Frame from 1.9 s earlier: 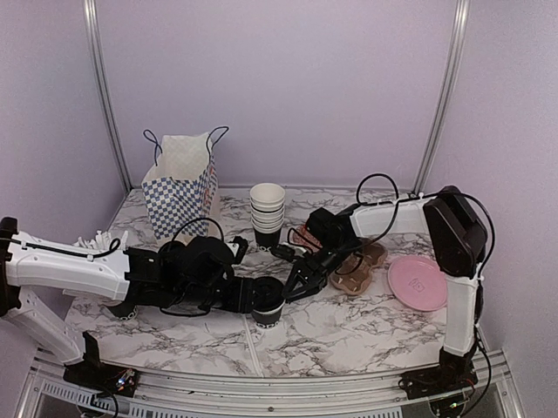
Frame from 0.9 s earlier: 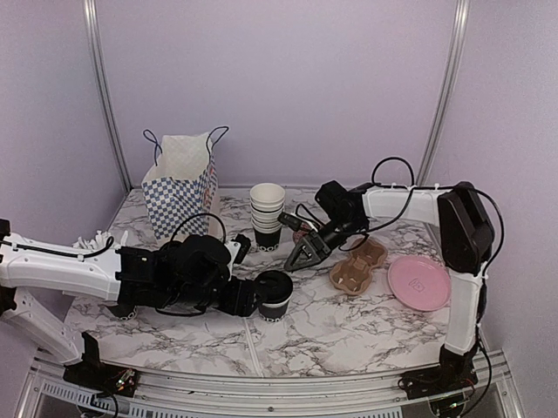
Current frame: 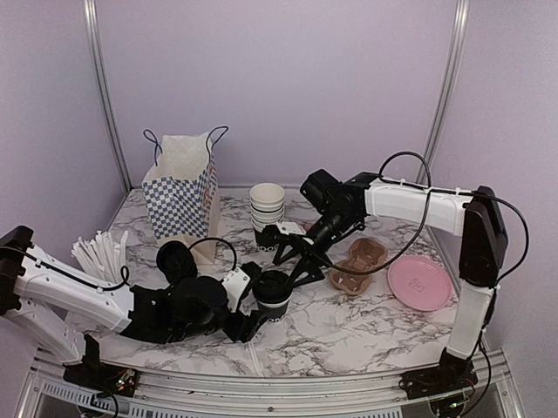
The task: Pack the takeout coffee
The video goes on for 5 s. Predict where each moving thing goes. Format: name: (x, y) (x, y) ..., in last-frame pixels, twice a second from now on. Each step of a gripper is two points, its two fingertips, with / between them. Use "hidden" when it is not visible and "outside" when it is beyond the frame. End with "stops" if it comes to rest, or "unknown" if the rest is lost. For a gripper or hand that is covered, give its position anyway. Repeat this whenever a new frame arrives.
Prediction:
black paper coffee cup: (273, 301) (272, 300) (273, 300) (274, 299) (274, 299) (274, 299) (275, 299) (276, 299) (279, 299) (282, 299) (296, 306)
black plastic cup lid: (272, 286) (271, 284) (272, 284) (273, 282) (274, 282) (274, 282) (275, 281) (276, 282) (277, 282) (279, 283) (297, 290)
robot's left gripper: (248, 295)/(270, 315) (246, 288)/(268, 306) (236, 288)/(258, 303) (230, 283)/(253, 296) (223, 280)/(247, 288) (229, 288)/(251, 283) (244, 291)/(261, 286) (244, 288)/(256, 283) (248, 281)/(259, 277) (248, 281)/(262, 278) (251, 266)/(268, 263)
robot's right gripper: (288, 287)/(277, 263) (288, 292)/(278, 270) (291, 293)/(285, 273) (293, 292)/(289, 274) (299, 268)/(299, 255) (294, 269)/(297, 264) (295, 277)/(296, 274) (292, 283)/(292, 281) (293, 289)/(294, 288) (295, 287)/(297, 280) (302, 277)/(303, 261)

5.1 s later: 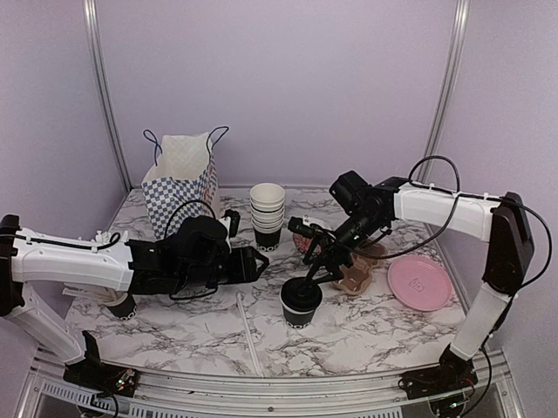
black paper coffee cup: (300, 307) (299, 307) (299, 307) (301, 308) (303, 308) (303, 304) (303, 299) (304, 286) (304, 284) (303, 291) (304, 298)
black plastic cup lid: (302, 293) (301, 293) (301, 293) (302, 293) (304, 292) (306, 287) (307, 281) (311, 266) (311, 264) (316, 268) (322, 273)
robot's left gripper: (250, 265)/(268, 262) (245, 267)/(267, 267) (244, 268)/(265, 268) (243, 269)/(265, 268) (243, 270)/(264, 270) (244, 271)/(265, 271) (244, 277)/(265, 281) (268, 294)/(287, 319) (289, 285)/(311, 314) (293, 290)/(309, 312) (291, 304)/(304, 327)
robot's right gripper: (306, 284)/(305, 263) (308, 301)/(300, 269) (305, 305)/(298, 277) (305, 304)/(299, 279) (307, 304)/(301, 281) (313, 290)/(308, 268) (311, 284)/(309, 265) (314, 273)/(311, 256) (316, 271)/(311, 253) (318, 274)/(312, 256) (327, 282)/(318, 264)

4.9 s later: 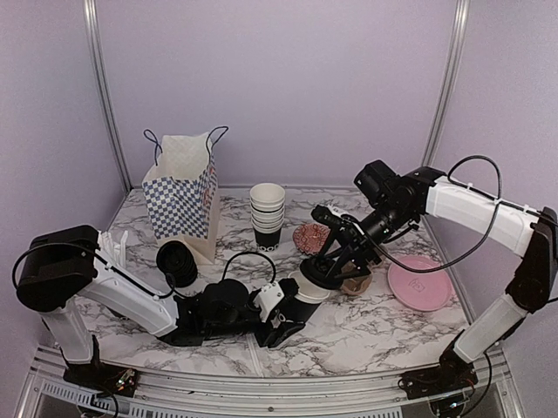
black paper coffee cup: (303, 298) (308, 299) (312, 300) (313, 298) (313, 301) (310, 306) (312, 307) (316, 309) (318, 305) (319, 300) (316, 299)
black plastic cup lid: (322, 273) (322, 275) (323, 278) (323, 278) (321, 285) (326, 295) (338, 297) (365, 302) (367, 310) (365, 318) (365, 319)
robot's left gripper: (291, 304)/(303, 326) (297, 305)/(309, 329) (301, 300)/(314, 326) (303, 299)/(315, 325) (302, 302)/(314, 328) (300, 299)/(317, 324) (297, 299)/(315, 325) (298, 303)/(314, 327) (297, 303)/(312, 325) (300, 296)/(316, 319) (300, 290)/(318, 312)
robot's right gripper: (327, 280)/(319, 261) (326, 287)/(319, 268) (328, 282)/(321, 264) (329, 281)/(322, 262) (325, 291)/(318, 271) (327, 303)/(322, 282) (331, 294)/(328, 274) (364, 302)/(366, 283) (372, 324)/(372, 296) (343, 287)/(340, 270) (337, 288)/(335, 282)

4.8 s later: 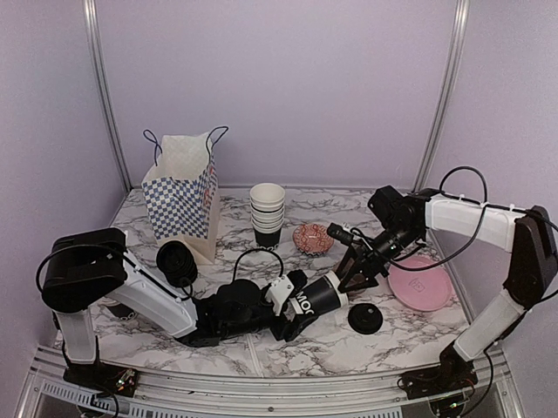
black paper coffee cup: (320, 297) (311, 302) (309, 304) (313, 305) (305, 302) (300, 308) (311, 302) (303, 306) stops
robot's left gripper: (300, 293)/(317, 315) (290, 281)/(313, 306) (269, 276)/(294, 302) (267, 282)/(292, 306) (261, 281)/(286, 304) (242, 259)/(271, 279) (237, 256)/(267, 277) (238, 260)/(268, 280) stops
robot's right gripper: (340, 290)/(336, 277) (330, 283)/(330, 282) (329, 296)/(328, 280) (333, 302)/(335, 290) (321, 299)/(321, 299) (324, 311)/(324, 311) (330, 319)/(327, 311) (323, 317)/(318, 303) (331, 295)/(327, 265) (374, 328)/(371, 293) (370, 329)/(366, 297)

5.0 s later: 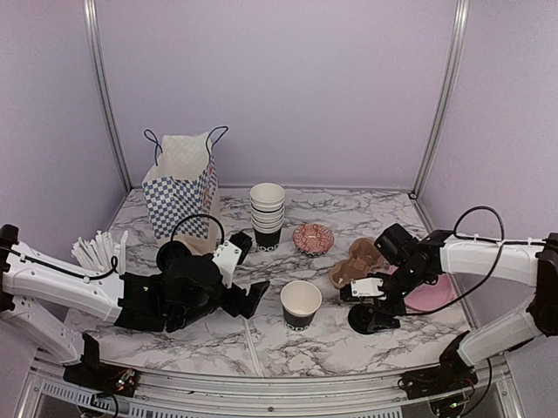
black plastic cup lid: (365, 319) (366, 320) (367, 320) (351, 289) (324, 283) (307, 291) (304, 295) (303, 295) (301, 296) stops
robot's left gripper: (235, 262)/(268, 284) (237, 265)/(269, 288) (237, 265)/(269, 288) (237, 266)/(270, 288) (229, 259)/(263, 280) (224, 262)/(258, 282) (222, 263)/(256, 282) stops
robot's right gripper: (370, 329)/(366, 297) (368, 329)/(364, 305) (367, 328)/(365, 306) (355, 297)/(351, 272) (326, 291)/(321, 267) (310, 300)/(304, 276) (308, 304)/(302, 280) (306, 305)/(300, 281) (304, 306)/(298, 282) stops

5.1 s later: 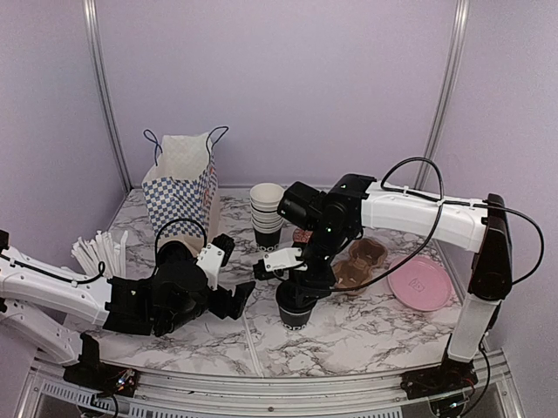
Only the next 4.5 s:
robot's left gripper: (221, 266)/(254, 285) (221, 266)/(254, 285) (221, 267)/(255, 285) (223, 271)/(256, 289) (232, 269)/(263, 279) (253, 284)/(275, 282) (262, 287)/(282, 286) (267, 286)/(282, 285) (271, 286)/(285, 285) (275, 281)/(285, 279)
robot's right gripper: (299, 305)/(293, 281) (299, 306)/(292, 281) (299, 306)/(292, 282) (300, 306)/(292, 273) (307, 292)/(302, 262) (334, 292)/(336, 281) (323, 292)/(323, 287) (320, 290)/(320, 285) (314, 287)/(314, 284) (307, 285)/(307, 284)

